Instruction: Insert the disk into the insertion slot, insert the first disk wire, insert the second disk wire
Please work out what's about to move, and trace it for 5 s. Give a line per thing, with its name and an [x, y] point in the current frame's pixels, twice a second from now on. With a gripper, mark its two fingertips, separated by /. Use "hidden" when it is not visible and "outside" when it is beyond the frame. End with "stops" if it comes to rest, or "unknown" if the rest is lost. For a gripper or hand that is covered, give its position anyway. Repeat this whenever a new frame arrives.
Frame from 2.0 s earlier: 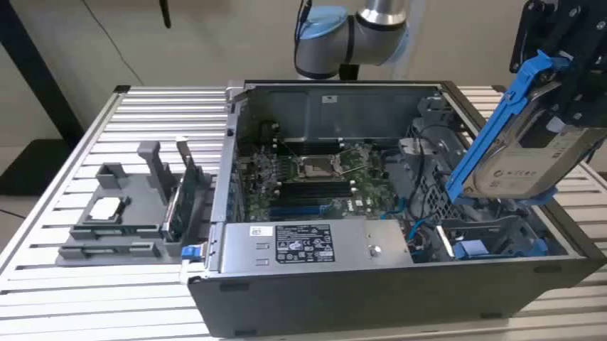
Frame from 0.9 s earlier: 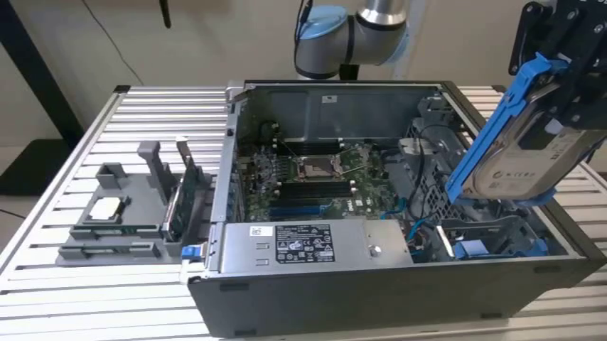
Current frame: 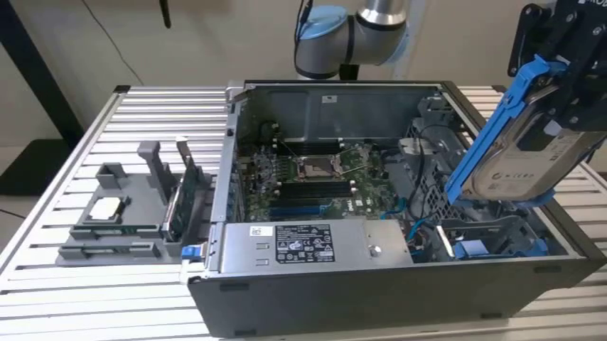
hard disk in blue caddy: [532, 142] [531, 144] [529, 147] [528, 150] [530, 153] [533, 156] [533, 157] [533, 158] [532, 160] [530, 161] [529, 164]
gripper: [513, 132]/[528, 147] [512, 133]/[527, 149] [511, 136]/[526, 151] [511, 139]/[525, 154] [513, 142]/[527, 157] [515, 145]/[529, 160] [515, 147]/[530, 162] [515, 147]/[530, 163] [515, 148]/[529, 164] [514, 150]/[528, 166] [512, 153]/[526, 168]

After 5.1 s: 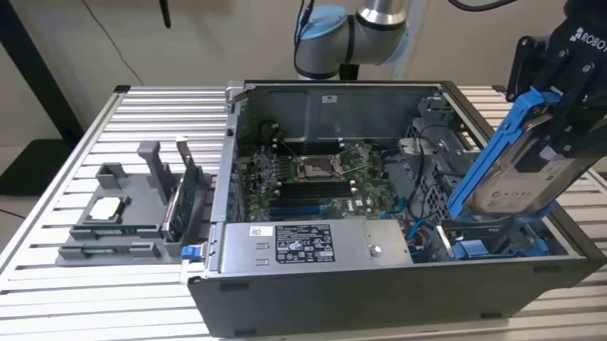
hard disk in blue caddy: [528, 165] [527, 167] [525, 170] [525, 171] [524, 172] [523, 173] [521, 175] [520, 176] [519, 178] stops
gripper: [512, 153]/[526, 169] [510, 155]/[524, 171] [509, 158]/[522, 173] [507, 160]/[521, 176] [507, 161]/[520, 176] [506, 162]/[519, 177] [505, 163]/[518, 178] [504, 164]/[517, 180] [503, 166]/[516, 182] stops

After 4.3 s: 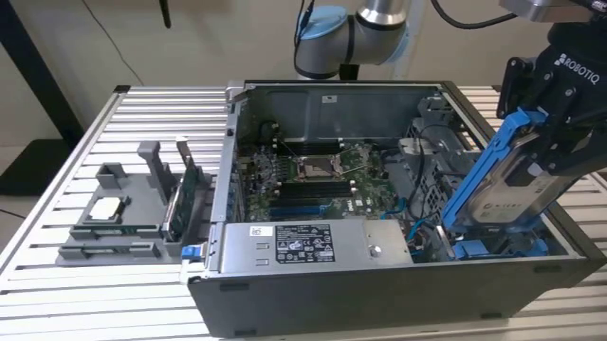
hard disk in blue caddy: [518, 179] [517, 180] [517, 181] [516, 182] [516, 183] [516, 185] [517, 187] [516, 189] stops

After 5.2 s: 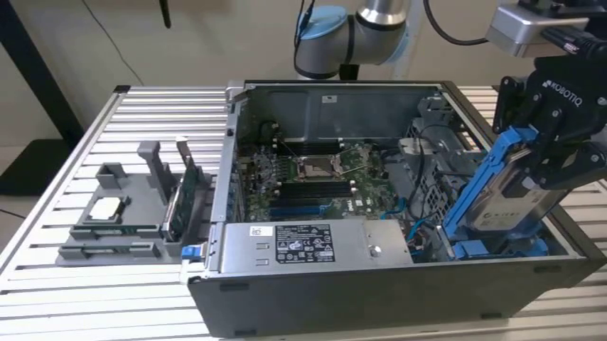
hard disk in blue caddy: [513, 192] [511, 195] [509, 198] [508, 201] [506, 204] [505, 206] [504, 208] [503, 209] [502, 211] [495, 221] [487, 234]
gripper: [500, 179]/[512, 194] [498, 180]/[510, 195] [496, 182]/[508, 197] [494, 186]/[505, 201] [491, 190]/[502, 205] [489, 193]/[500, 208] [488, 195]/[499, 210] stops

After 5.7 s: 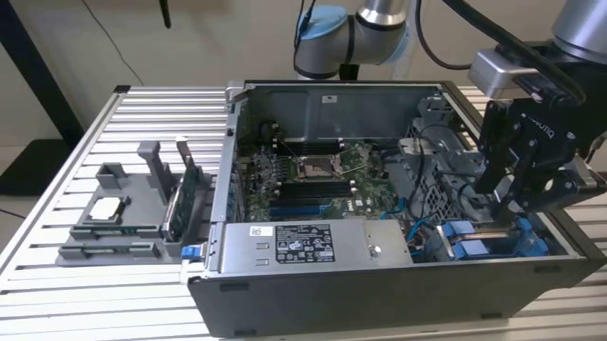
gripper: [484, 192]/[501, 217] [485, 190]/[502, 215] [486, 188]/[504, 213] [488, 185]/[506, 210] [488, 182]/[506, 206] [489, 179]/[507, 203] [487, 175]/[505, 199] [484, 172]/[502, 195] [483, 173]/[500, 195] stops

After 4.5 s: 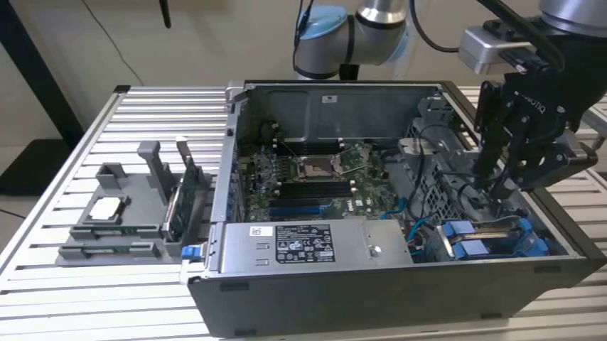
gripper: [482, 173]/[498, 196] [480, 173]/[496, 195] [479, 173]/[494, 195] [480, 177]/[489, 190] [479, 176]/[488, 189] [477, 175]/[486, 188] [479, 178]/[484, 186] [479, 179]/[483, 185] [479, 180]/[483, 186] stops

